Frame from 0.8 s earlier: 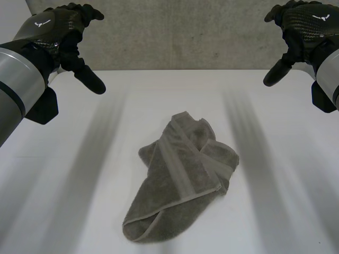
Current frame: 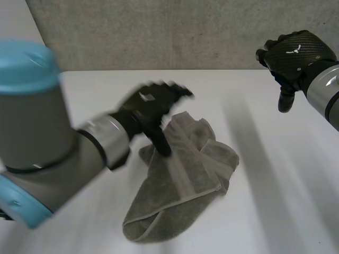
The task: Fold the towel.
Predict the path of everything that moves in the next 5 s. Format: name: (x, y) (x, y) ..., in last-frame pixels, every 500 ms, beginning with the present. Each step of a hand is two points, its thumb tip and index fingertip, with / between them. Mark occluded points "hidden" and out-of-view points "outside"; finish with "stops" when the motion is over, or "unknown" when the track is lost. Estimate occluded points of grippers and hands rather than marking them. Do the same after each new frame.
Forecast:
grey towel: (180, 177) (182, 176) (176, 161) (160, 167) (160, 176) (160, 176) (163, 170) (169, 165) (183, 164) (186, 165) (190, 119)
left robot hand: (167, 153)/(192, 95) (188, 164)/(203, 139) (125, 133)/(131, 121) (79, 152)/(85, 142) (104, 167)/(122, 121) (115, 196)/(132, 161) (122, 205)/(142, 168) (127, 212)/(150, 174) (126, 206)/(140, 179) (129, 208)/(139, 188) outside
right robot hand: (283, 110)/(258, 58) (280, 129)/(255, 82) (227, 162)/(201, 121) (191, 176)/(176, 160) (203, 155)/(190, 147) (204, 175)/(186, 159) (211, 156)/(196, 140) (228, 136)/(216, 121) (262, 123)/(253, 114) (268, 126)/(259, 116) outside

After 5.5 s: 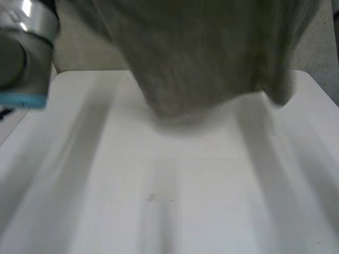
grey towel: (199, 40) (171, 117) (172, 130) (173, 134) (172, 133) (172, 129) (172, 129) (171, 127) (180, 135) (185, 106) (183, 53)
left robot hand: outside (96, 139)/(101, 129) (92, 152)/(96, 142) (91, 157)/(95, 148) (91, 157)/(95, 148) (103, 157)/(108, 140) (101, 168)/(108, 150) (91, 164)/(97, 154) (71, 138)/(76, 129) (57, 119)/(63, 111) outside
right robot hand: outside (232, 143)/(224, 125) (248, 178)/(234, 146) (255, 185)/(240, 156) (256, 174)/(244, 157) (280, 146)/(275, 137) (288, 141)/(285, 133) (287, 142)/(284, 134) (308, 123)/(302, 115) (323, 108)/(315, 101) outside

